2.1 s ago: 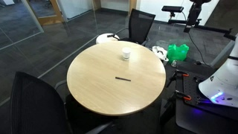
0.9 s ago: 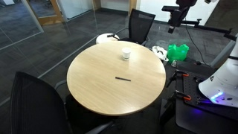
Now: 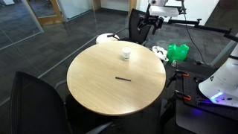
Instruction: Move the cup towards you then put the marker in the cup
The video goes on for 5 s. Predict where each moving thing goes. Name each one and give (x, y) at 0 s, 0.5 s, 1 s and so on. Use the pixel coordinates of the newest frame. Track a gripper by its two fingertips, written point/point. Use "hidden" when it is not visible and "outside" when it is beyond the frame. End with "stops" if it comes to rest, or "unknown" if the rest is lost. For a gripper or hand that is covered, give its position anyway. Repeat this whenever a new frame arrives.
gripper: (152, 34)/(139, 34) (146, 36)/(135, 34) (146, 38)/(135, 35) (145, 38)/(135, 36) (144, 43)/(134, 41) (141, 46)/(132, 45) (140, 49)/(131, 48) (138, 51)/(129, 50) (136, 53)/(128, 52) (133, 54)/(130, 54) (131, 53)/(131, 53)

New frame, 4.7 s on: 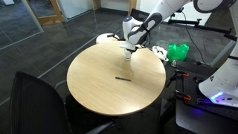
white paper cup: (128, 54) (128, 53) (129, 51) (130, 49) (131, 50) (132, 51) (134, 53) (135, 55) (137, 56) stops
gripper: (132, 54)/(131, 54) (132, 53)/(131, 53) (133, 51)/(132, 51) (134, 49)/(134, 49) (135, 50)/(134, 50) (135, 50)/(134, 50) (138, 53)/(137, 53) (141, 55)/(141, 55) (144, 55)/(138, 54) (147, 52)/(138, 49) (146, 49)/(136, 47)

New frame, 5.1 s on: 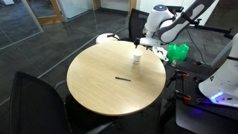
gripper: (146, 49)/(136, 47) (145, 51)/(135, 53) (144, 56)/(134, 59) (140, 65)/(131, 70) (136, 70)/(129, 77) (136, 70)/(129, 77) (132, 69)/(128, 76) (129, 71)/(127, 79) (126, 72)/(124, 80) (124, 73)/(122, 81) (121, 74)/(120, 81)

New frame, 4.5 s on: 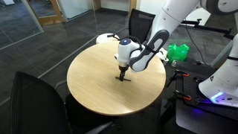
black marker: (123, 79) (123, 79) (123, 79) (123, 77) (123, 73) (123, 65) (122, 55) (122, 54) (119, 49) (120, 46) (121, 42)
gripper: (124, 73)/(122, 81) (121, 74)/(120, 81) (120, 76)/(119, 80) (119, 78)/(119, 79) (120, 74)/(119, 75) (119, 63)/(118, 64) (120, 53)/(119, 53) (120, 51)/(118, 52) (118, 46)/(117, 46) (119, 40)/(117, 40) (120, 39)/(118, 39)

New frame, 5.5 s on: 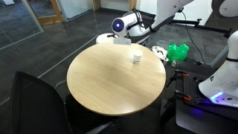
gripper: (125, 33)/(123, 33) (130, 30)/(128, 30) (130, 31)/(129, 31) (136, 33)/(135, 33) (141, 34)/(140, 34) (143, 38)/(141, 37) (143, 41)/(142, 41) (142, 43)/(140, 43) (140, 44)/(138, 44) (138, 46)/(137, 46) (137, 49)/(136, 48)

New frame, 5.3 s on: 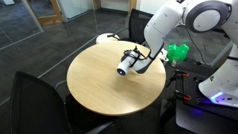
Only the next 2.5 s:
gripper: (137, 50)/(135, 50) (139, 50)/(133, 50) (140, 50)/(131, 49) (140, 50)/(131, 49) (140, 47)/(131, 45) (140, 41)/(130, 38)

